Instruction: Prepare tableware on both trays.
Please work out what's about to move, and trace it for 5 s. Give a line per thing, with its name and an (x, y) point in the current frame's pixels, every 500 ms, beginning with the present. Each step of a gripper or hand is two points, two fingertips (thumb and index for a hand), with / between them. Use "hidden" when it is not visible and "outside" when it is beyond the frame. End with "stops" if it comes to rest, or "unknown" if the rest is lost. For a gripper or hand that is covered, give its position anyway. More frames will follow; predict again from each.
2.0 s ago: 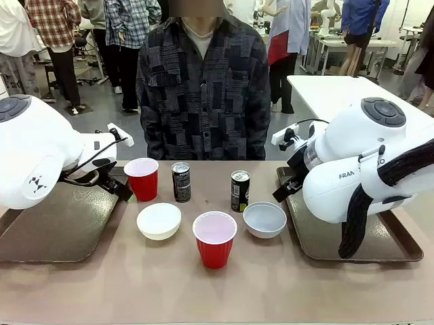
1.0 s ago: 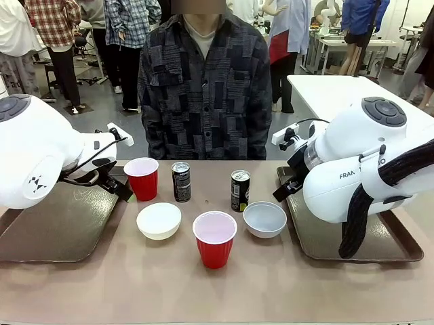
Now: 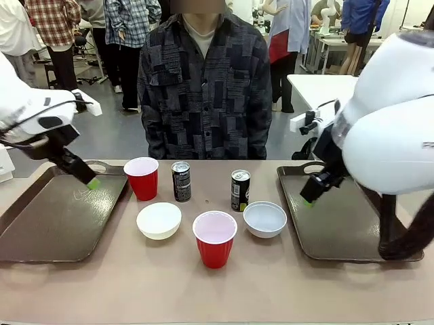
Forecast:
black soda can: (181, 181) (181, 181) (181, 181) (181, 181) (181, 181) (181, 181) (181, 181) (181, 181) (181, 181) (181, 181) (186, 172)
hand on the left: outside outside outside outside outside outside outside (166, 149)/(163, 156) (184, 163)/(167, 179) (194, 177)/(179, 186) (199, 168)/(187, 178)
robot's left gripper: (96, 189)/(73, 172) (79, 193)/(56, 181) (38, 178)/(18, 185) outside outside outside stops
robot's right gripper: (335, 187)/(308, 205) (374, 182)/(342, 194) outside/(427, 199) outside outside outside outside outside outside outside (406, 194)/(373, 202)

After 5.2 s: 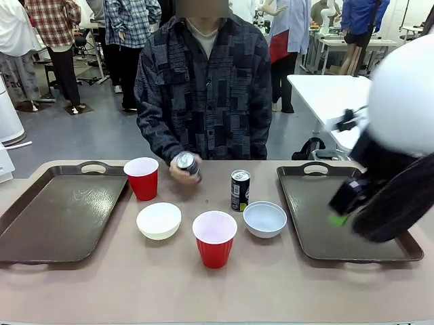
black soda can: (189, 167) (188, 135) (188, 103) (134, 122) (45, 175) (47, 186) stops
hand on the left: (201, 162)/(189, 175) (193, 128)/(194, 139) (184, 94)/(198, 104) (132, 116)/(136, 121) (50, 174)/(29, 172) (56, 187)/(31, 186) outside outside outside outside outside
robot's right gripper: (369, 208)/(335, 223) (326, 209)/(291, 221) (324, 210)/(289, 222) (324, 210)/(289, 222) (314, 202)/(279, 205) (296, 204)/(262, 205) (289, 207)/(257, 208) (290, 211)/(261, 211) (286, 216)/(271, 217) (282, 218)/(275, 218) (276, 214)/(275, 214)

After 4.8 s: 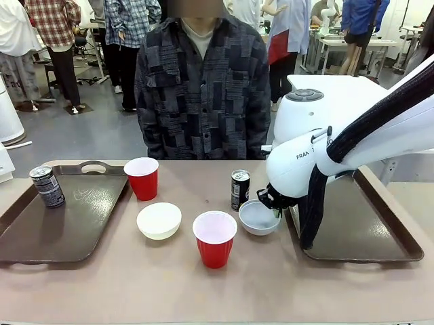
black soda can with lime mark: (240, 190) (240, 190) (240, 190) (240, 190) (252, 187) (306, 173) (333, 181) (337, 184) stops
light blue bowl: (260, 217) (283, 219) (308, 217) (342, 200) (361, 202) (354, 210) (353, 197) (356, 202) (341, 213) (334, 224) (334, 230)
hand on the right: outside outside (238, 151)/(244, 159) (232, 179)/(253, 191) (241, 187)/(256, 193) (294, 177)/(314, 177) (320, 182)/(344, 178) (325, 167)/(342, 162) outside outside outside
robot's right gripper: (276, 216)/(276, 216) (288, 219)/(286, 219) (329, 210)/(327, 210) (364, 199)/(363, 199) (383, 201)/(381, 201) (374, 209)/(373, 209) (371, 191)/(370, 191) (377, 201)/(375, 201) (360, 206)/(358, 206) (356, 219)/(345, 219) (361, 225)/(343, 226)

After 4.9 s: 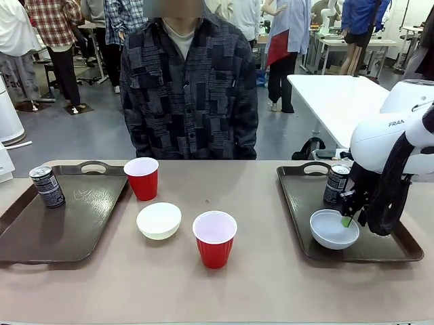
red plastic cup: (142, 178) (142, 178) (142, 178) (142, 178) (142, 178) (143, 178) (146, 178) (179, 117) (208, 68) (207, 81) (190, 138)
hand on the left: outside outside outside (167, 146)/(165, 150) (165, 156)/(140, 167) (163, 168)/(125, 181) (163, 172)/(131, 184) (176, 115)/(183, 125) (189, 70)/(226, 78) (190, 81)/(221, 89) (181, 132)/(187, 142)
robot's left gripper: outside outside outside outside outside outside (10, 143)/outside (55, 175)/(20, 170) (92, 191)/(57, 184) (120, 202)/(86, 196) (124, 201)/(91, 195)
robot's right gripper: (359, 224)/(344, 225) (372, 221)/(343, 222) (393, 209)/(355, 211) (393, 210)/(355, 212) (392, 210)/(354, 212) (385, 207)/(351, 203) (427, 215)/(415, 196) outside outside outside outside

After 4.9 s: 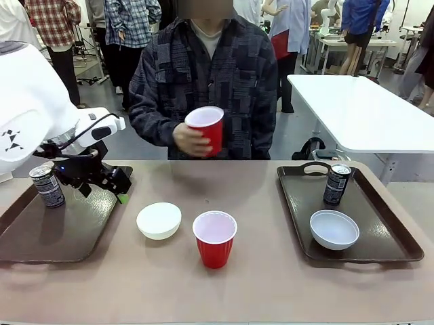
red plastic cup: (205, 131) (132, 166) (75, 194) stops
hand on the left: (192, 125)/(203, 134) (139, 163)/(124, 172) (99, 192)/(67, 192) outside outside outside outside outside outside outside outside
robot's left gripper: (127, 202)/(93, 196) (95, 195)/(64, 189) (40, 192)/(10, 185) (48, 193)/(18, 186) (107, 200)/(74, 191) (144, 218)/(112, 210) (147, 220)/(115, 213) (154, 227)/(129, 223) (148, 222)/(142, 221) (145, 225)/(140, 224) (144, 222)/(142, 222)

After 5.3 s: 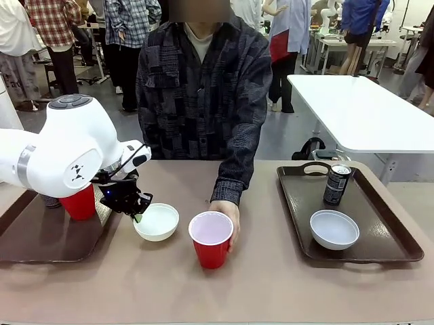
white bowl: (156, 222) (134, 203) (89, 190) (68, 193) (61, 202) (54, 212) (47, 225) (56, 225) (61, 230) stops
red plastic cup: (211, 239) (206, 183) (202, 97) (226, 97) (268, 141) (310, 186) stops
hand on the right: (203, 222)/(231, 244) (216, 165)/(221, 203) (221, 93)/(195, 115) (237, 97)/(218, 104) (264, 141)/(268, 141) (292, 184)/(319, 177) (303, 146)/(308, 144) outside outside outside outside
robot's left gripper: (142, 222)/(140, 221) (117, 203)/(116, 203) (68, 187)/(67, 187) (48, 187)/(47, 187) (49, 189)/(48, 189) (40, 208)/(39, 208) (31, 220)/(30, 220) (40, 221)/(39, 221) (51, 227)/(41, 226) (57, 225)/(31, 220) (49, 215)/(15, 208)

